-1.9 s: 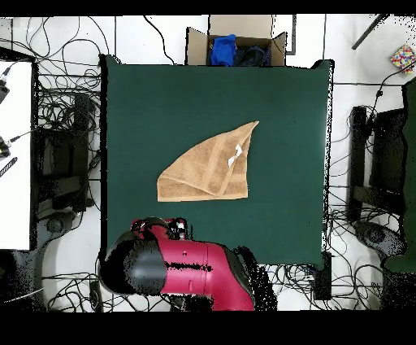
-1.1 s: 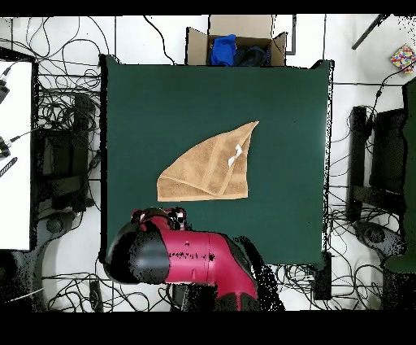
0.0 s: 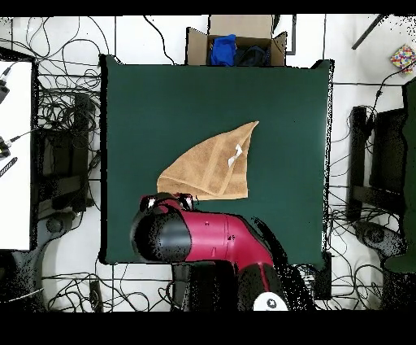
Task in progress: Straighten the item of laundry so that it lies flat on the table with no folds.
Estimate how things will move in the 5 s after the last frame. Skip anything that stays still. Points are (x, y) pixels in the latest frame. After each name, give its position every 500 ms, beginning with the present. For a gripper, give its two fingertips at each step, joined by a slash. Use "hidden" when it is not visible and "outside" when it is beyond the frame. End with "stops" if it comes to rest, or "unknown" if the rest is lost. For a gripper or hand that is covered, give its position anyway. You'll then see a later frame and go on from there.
gripper: (162, 195)/(177, 194) (167, 196)/(181, 194) (172, 199)/(185, 197) (171, 198)/(184, 195) (161, 196)/(173, 193) (172, 188)/(184, 184) (182, 186)/(194, 183) (184, 180)/(196, 178) (187, 180)/(199, 178) (201, 186)/(213, 185) (208, 190)/(219, 189)

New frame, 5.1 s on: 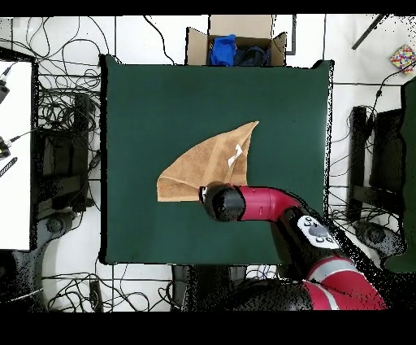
gripper: (206, 189)/(217, 187) (195, 183)/(206, 180) (193, 181)/(204, 179) (196, 173)/(207, 171) (206, 168)/(217, 166) (216, 166)/(228, 164) (214, 169)/(225, 167) (212, 172)/(223, 171) (218, 165)/(230, 164) (220, 164)/(231, 163) (209, 166)/(220, 165)

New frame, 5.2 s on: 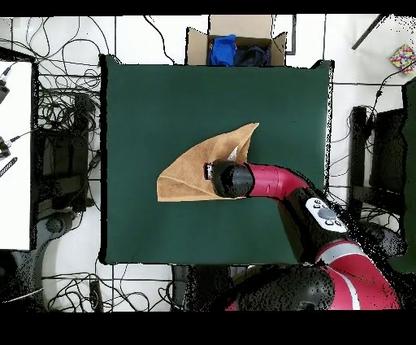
gripper: (209, 166)/(220, 165) (215, 166)/(226, 165) (219, 162)/(230, 161) (220, 159)/(232, 158) (218, 162)/(230, 161) (216, 165)/(227, 164) stops

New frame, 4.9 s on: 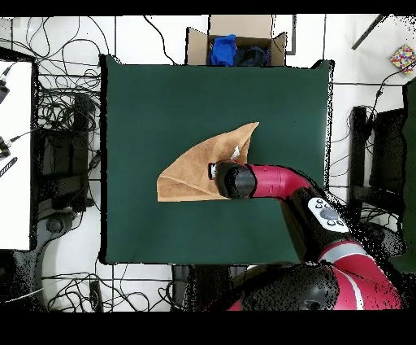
gripper: (213, 165)/(224, 163) (219, 164)/(219, 164) (217, 163)/(217, 163) (213, 161)/(213, 161) (200, 161)/(200, 161) (191, 158)/(191, 158) (191, 155)/(196, 153) (200, 154)/(212, 152) (225, 162)/(238, 160) (223, 171)/(235, 168) (214, 178)/(225, 175)

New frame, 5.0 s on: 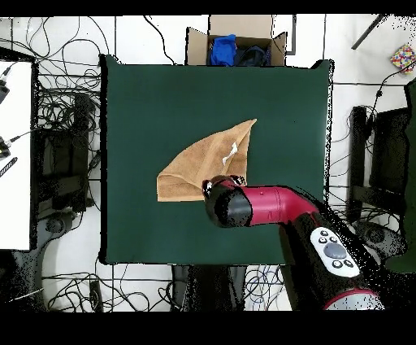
gripper: (213, 180)/(224, 178) (212, 186)/(223, 184) (216, 192)/(227, 190) (212, 192)/(223, 190) (199, 191)/(210, 189) (195, 195)/(206, 193) (197, 196)/(208, 194) (200, 193)/(211, 192) (201, 185)/(212, 184) (202, 179)/(213, 177) (201, 177)/(213, 176)

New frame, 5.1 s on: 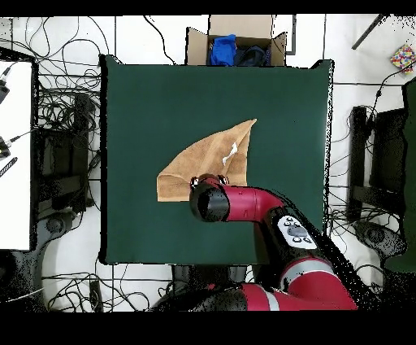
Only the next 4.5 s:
gripper: (202, 177)/(213, 176) (211, 179)/(222, 178) (211, 184)/(222, 183) (212, 183)/(223, 182) (211, 184)/(222, 183) (209, 186)/(220, 185) (206, 186)/(217, 184) (204, 186)/(215, 184) (204, 186)/(215, 184) (209, 184)/(209, 184)

